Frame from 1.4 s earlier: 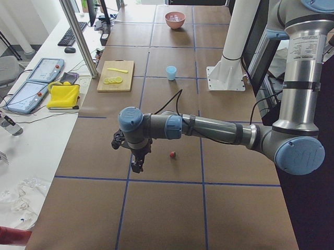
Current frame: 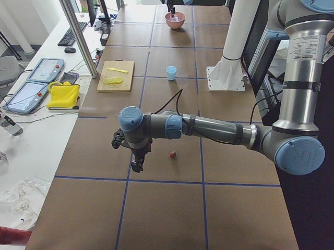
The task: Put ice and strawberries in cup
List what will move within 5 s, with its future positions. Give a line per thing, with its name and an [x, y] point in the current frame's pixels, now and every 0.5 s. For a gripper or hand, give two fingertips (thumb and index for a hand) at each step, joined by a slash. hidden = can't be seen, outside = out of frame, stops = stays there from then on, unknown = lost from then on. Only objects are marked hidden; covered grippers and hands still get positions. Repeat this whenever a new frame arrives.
clear ice cube: [173, 19] [173, 19] [173, 18] [173, 18] [167, 17] [161, 16] [159, 23] [159, 34] [160, 45] [167, 59] [170, 66]
hand on the left: outside outside outside outside outside outside outside outside [5, 36]/[4, 39] [17, 42]/[18, 47] [14, 54]/[15, 59]
robot's right gripper: [172, 16]/[169, 11] [173, 17]/[170, 13] [174, 18]/[171, 14] [173, 18]/[171, 16] [169, 15]/[169, 14] [161, 14]/[160, 12] [155, 21]/[154, 20] [154, 31]/[153, 30] [159, 45]/[158, 44] [165, 59]/[165, 57] [169, 67]/[169, 65]

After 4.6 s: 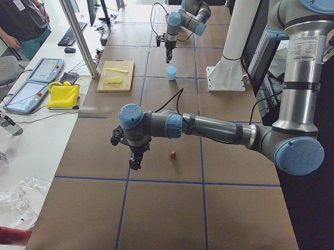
hand on the left: [19, 43]/[20, 48] [13, 57]/[14, 62] [19, 57]/[19, 62] [18, 58]/[18, 63] [20, 58]/[20, 63] [21, 58]/[22, 63] [21, 59]/[22, 63] [20, 59]/[21, 64] [18, 58]/[20, 63] [17, 58]/[18, 63] [16, 58]/[17, 63]
robot's right gripper: [166, 62]/[166, 60] [169, 68]/[169, 66] [170, 69]/[169, 63] [170, 69]/[169, 61] [163, 54]/[161, 47] [161, 30]/[157, 25] [167, 17]/[160, 13] [175, 13]/[167, 10] [178, 13]/[170, 11] [178, 15]/[170, 13] [179, 17]/[171, 15]

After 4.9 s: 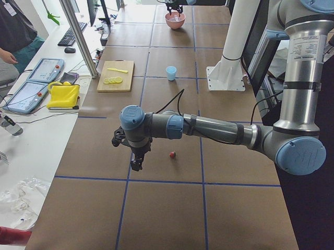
clear ice cube: [176, 19] [176, 19] [176, 19] [176, 19] [175, 18] [172, 18] [166, 18] [162, 24] [163, 43] [165, 59] [167, 69]
robot's right gripper: [179, 16]/[171, 15] [180, 18]/[172, 16] [180, 18]/[172, 17] [179, 18]/[173, 17] [177, 18]/[174, 18] [175, 16]/[173, 16] [168, 14]/[166, 13] [160, 22]/[159, 20] [161, 41]/[161, 39] [164, 61]/[164, 59] [166, 69]/[166, 67]

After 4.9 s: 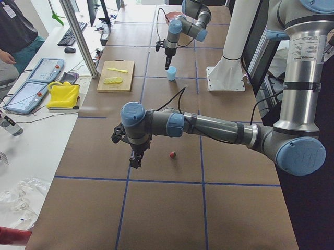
hand on the right: outside outside outside outside outside outside [51, 8]/[52, 11] [47, 8]/[49, 12] [40, 8]/[43, 12] [34, 9]/[38, 12] outside
robot's right gripper: [165, 69]/[166, 66] [166, 69]/[167, 66] [168, 69]/[169, 66] [171, 68]/[172, 60] [167, 50]/[166, 43] [166, 30]/[163, 24] [169, 17]/[165, 12] [175, 14]/[171, 9] [177, 16]/[173, 11] stops

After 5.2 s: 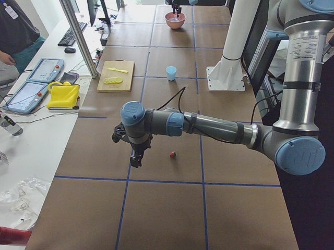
clear ice cube: [177, 18] [177, 18] [176, 18] [174, 16] [167, 14] [163, 20] [163, 34] [165, 47] [168, 60] [170, 68] [171, 69]
hand on the left: [14, 60]/[15, 65] [11, 61]/[12, 65] [8, 61]/[9, 65] [4, 61]/[5, 64] [3, 56]/[3, 59] [3, 55]/[2, 58] [4, 57]/[4, 60] [5, 59]/[5, 62] [6, 59]/[6, 63] [8, 60]/[8, 64] [12, 60]/[13, 64]
robot's right gripper: [178, 17]/[174, 13] [178, 17]/[174, 14] [177, 17]/[175, 16] [174, 15]/[173, 14] [167, 11]/[166, 9] [160, 19]/[160, 18] [159, 33]/[159, 32] [164, 49]/[164, 47] [166, 63]/[166, 61] [168, 68]/[169, 66] [169, 69]/[169, 66]

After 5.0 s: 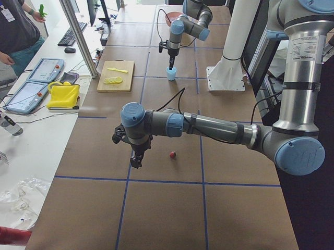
hand on the left: [13, 60]/[13, 64] [18, 59]/[19, 64] [27, 49]/[27, 54] [36, 38]/[36, 43] outside outside outside outside outside [28, 14]/[28, 17] [19, 9]/[19, 12]
hand on the right: [42, 17]/[44, 21] [39, 15]/[41, 18] outside outside [54, 11]/[56, 15] outside outside outside outside outside [31, 3]/[31, 7]
robot's left gripper: [140, 165]/[149, 149] [140, 165]/[148, 149] [139, 165]/[148, 148] [137, 162]/[146, 146] [132, 159]/[143, 144] [131, 157]/[142, 142] [134, 153]/[144, 139] [151, 155]/[158, 141] [163, 159]/[167, 145] [168, 162]/[171, 149] [169, 161]/[173, 148]
robot's right gripper: [169, 69]/[169, 66] [168, 69]/[169, 61] [155, 54]/[156, 47] [148, 30]/[146, 24] [155, 10]/[151, 5] outside outside stops

